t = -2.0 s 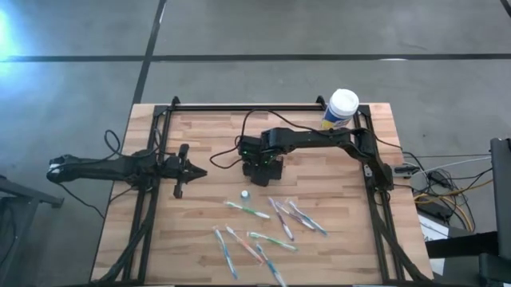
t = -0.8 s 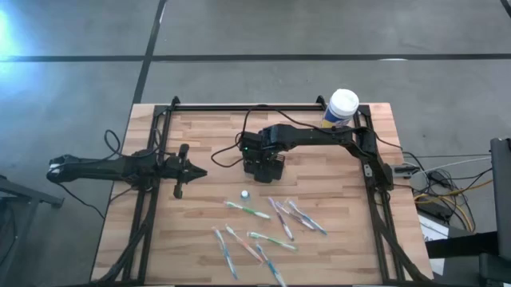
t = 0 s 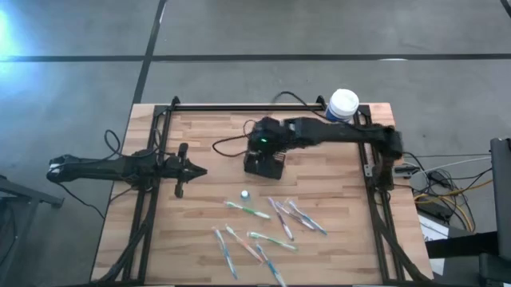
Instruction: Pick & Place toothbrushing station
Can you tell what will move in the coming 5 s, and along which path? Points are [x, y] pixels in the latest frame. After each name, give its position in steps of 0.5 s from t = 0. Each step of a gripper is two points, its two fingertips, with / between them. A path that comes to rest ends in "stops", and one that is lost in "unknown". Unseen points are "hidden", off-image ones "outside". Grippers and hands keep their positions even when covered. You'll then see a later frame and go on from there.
robot's left gripper: [207, 172]/[207, 174] [208, 171]/[208, 171] [209, 170]/[209, 171] [209, 170]/[209, 171] [209, 170]/[209, 171] [209, 169]/[209, 170] [219, 161]/[219, 161] [231, 142]/[231, 142] [239, 146]/[239, 146] [243, 152]/[243, 152] [245, 159]/[245, 159]
robot's right gripper: [253, 157]/[254, 148] [271, 169]/[271, 169] [286, 177]/[285, 166] [307, 165]/[306, 151] [326, 164]/[325, 154] [328, 166]/[327, 158] [308, 167]/[309, 161] [281, 193]/[281, 189] [274, 196]/[274, 194] [276, 186]/[277, 185] [277, 180]/[278, 179]

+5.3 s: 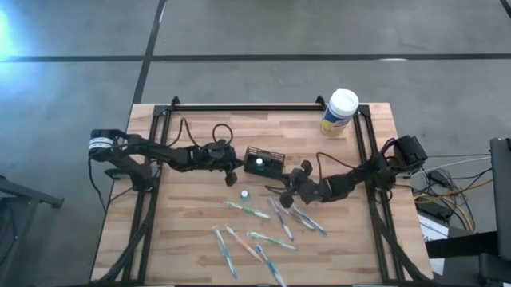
robot's left gripper: [246, 162]/[246, 162] [246, 166]/[246, 166] [247, 166]/[247, 167] [247, 169]/[247, 169] [244, 164]/[244, 164] [229, 163]/[229, 164] [210, 169]/[210, 170] [207, 173]/[207, 173] stops
robot's right gripper: [277, 176]/[278, 175] [278, 172]/[279, 171] [278, 171]/[279, 170] [278, 171]/[279, 170] [272, 177]/[272, 175] [269, 196]/[269, 194] [299, 176]/[299, 175] [312, 174]/[312, 172] [307, 177]/[307, 175] [284, 184]/[284, 182] [257, 193]/[256, 186]

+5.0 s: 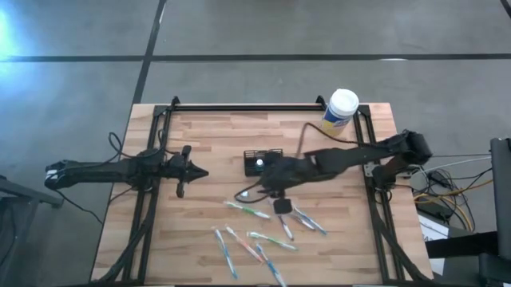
teal toothpaste tube with white cap: [245, 195] [245, 195] [245, 195] [245, 195] hidden hidden hidden [276, 176] [296, 168] [313, 162] [317, 165]
robot's right gripper: [257, 193]/[256, 186] [247, 201]/[242, 188] [245, 202]/[241, 190] [247, 202]/[242, 191] [244, 200]/[242, 192] [243, 198]/[242, 194] [249, 191]/[248, 186] [283, 176]/[282, 171] [305, 167]/[304, 162] [321, 165]/[321, 160] [324, 167]/[323, 162]

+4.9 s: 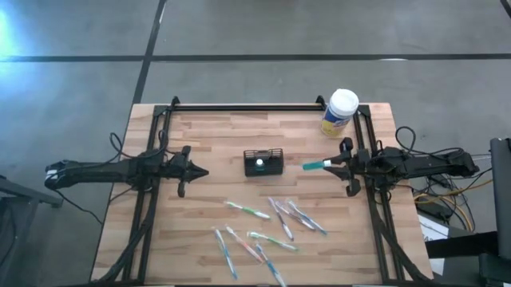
teal toothpaste tube with white cap: [316, 165] [318, 163] [313, 144] [295, 147] [278, 155] [271, 160] [268, 160] stops
robot's right gripper: [324, 167]/[323, 162] [325, 163]/[325, 159] [317, 147]/[318, 142] [298, 150]/[299, 145] [279, 159]/[280, 154] [272, 159]/[272, 155] [268, 160]/[267, 156] stops

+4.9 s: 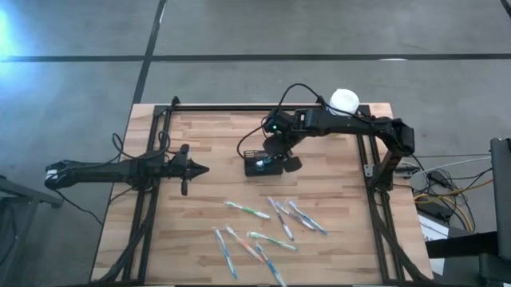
robot's right gripper: [270, 159]/[268, 155] [268, 163]/[266, 159] [266, 166]/[264, 162] [265, 167]/[263, 163] [267, 169]/[264, 161] [268, 167]/[265, 160] [269, 166]/[266, 158] [268, 160]/[264, 150] [307, 147]/[306, 143] [325, 154]/[325, 154] [320, 156]/[320, 156]

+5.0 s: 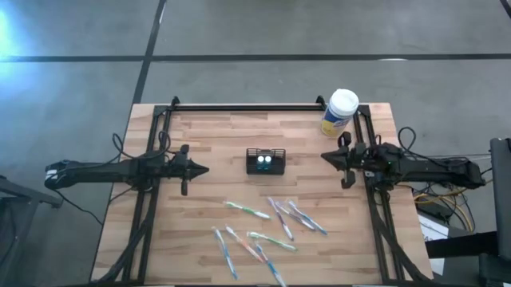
blue and white toothbrush: [307, 218] [307, 218] [307, 218] [307, 218] [307, 218] [307, 218] [307, 218] [307, 218] [306, 212] [303, 198] [300, 184]
robot's right gripper: [320, 156]/[320, 156] [319, 170]/[319, 170] [317, 172]/[317, 172] [315, 172]/[315, 172] [305, 185]/[305, 185] [301, 201]/[301, 200] [297, 209]/[302, 200] [298, 213]/[303, 204] [299, 214]/[303, 206] [299, 204]/[299, 203] [297, 183]/[297, 182]

